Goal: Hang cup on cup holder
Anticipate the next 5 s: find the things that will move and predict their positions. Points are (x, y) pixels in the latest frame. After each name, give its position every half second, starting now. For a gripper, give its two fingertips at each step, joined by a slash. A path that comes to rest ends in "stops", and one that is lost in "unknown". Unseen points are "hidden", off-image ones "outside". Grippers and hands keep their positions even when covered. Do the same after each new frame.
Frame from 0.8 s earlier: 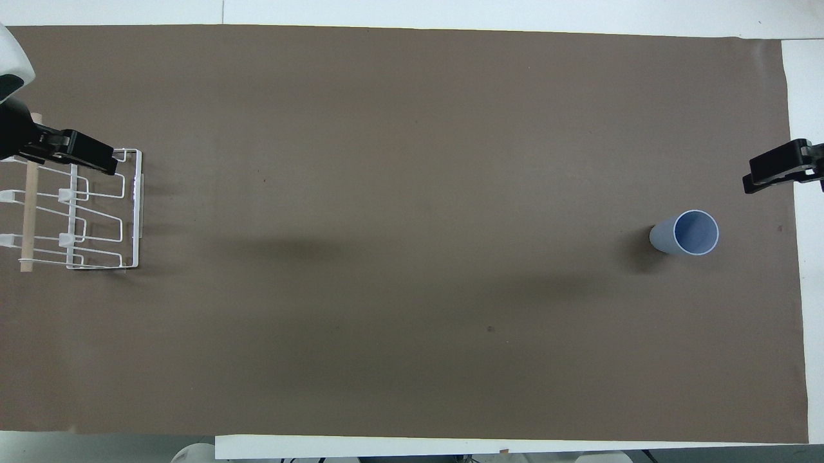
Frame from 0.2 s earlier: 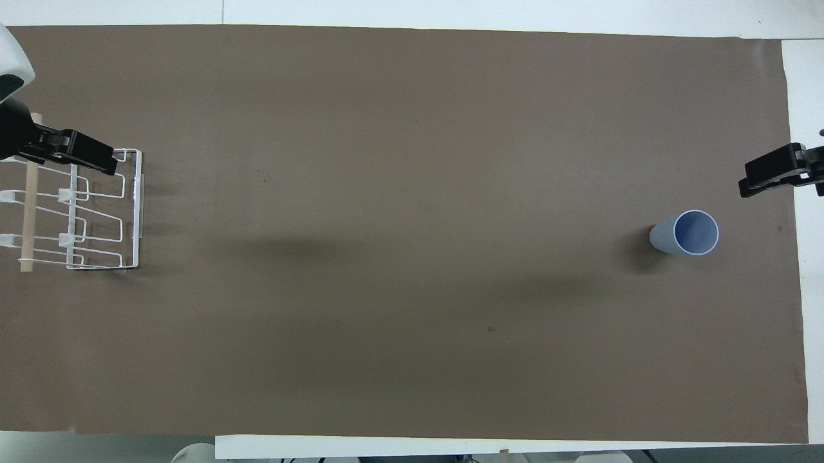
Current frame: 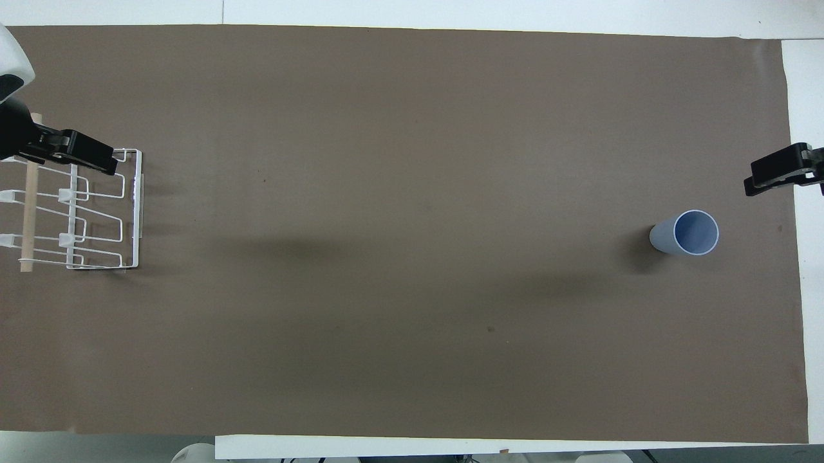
blue plastic cup: (685, 233) (685, 233) (685, 233) (681, 234) (640, 223) (540, 201) (434, 198) (406, 207) (399, 212) (395, 212) (386, 214)
robot's left gripper: (108, 166)/(41, 156) (105, 194)/(39, 185) (120, 213)/(53, 210) (151, 214)/(90, 226) (216, 201)/(174, 244) (287, 168)/(278, 226) (349, 168)/(341, 232) (372, 161)/(371, 225) (382, 184)/(382, 243) (377, 194)/(377, 239) (365, 195)/(366, 239)
robot's right gripper: (821, 187)/(750, 187) (776, 230)/(723, 233) (732, 227)/(690, 231) (707, 234)/(697, 236) (666, 222)/(664, 222) (555, 208)/(554, 208) (454, 209)/(453, 208) (426, 220)/(424, 219) (419, 222)/(418, 221) (415, 223)/(413, 222) (433, 216)/(420, 207)

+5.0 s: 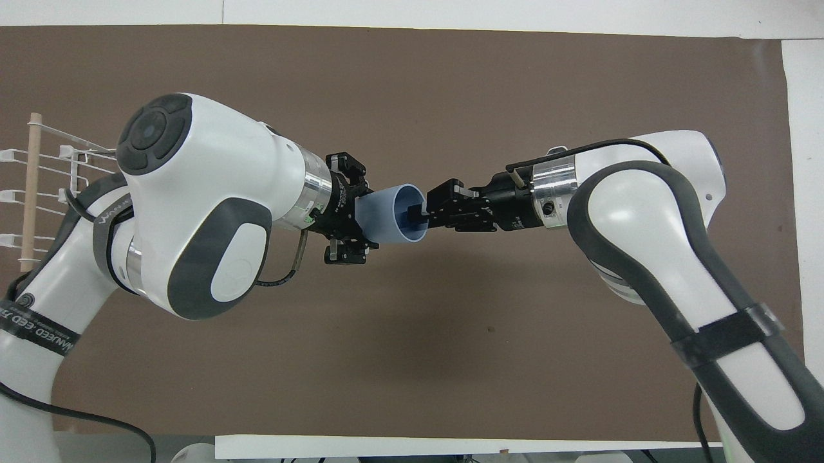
blue plastic cup: (389, 215) (305, 185) hidden hidden (10, 147) (16, 146) (18, 143) hidden hidden hidden (92, 164)
robot's left gripper: (366, 196)/(367, 240) (280, 170)/(281, 212) (168, 179)/(160, 220) outside outside (10, 126)/(8, 170) (12, 123)/(11, 167) (24, 106)/(22, 163) (50, 142)/(50, 198) (32, 163)/(0, 213) (94, 179)/(44, 218)
robot's right gripper: (431, 217)/(418, 209) (605, 188)/(573, 171) (768, 197)/(710, 193) outside/(749, 209) outside/(752, 219) outside/(762, 230) stops

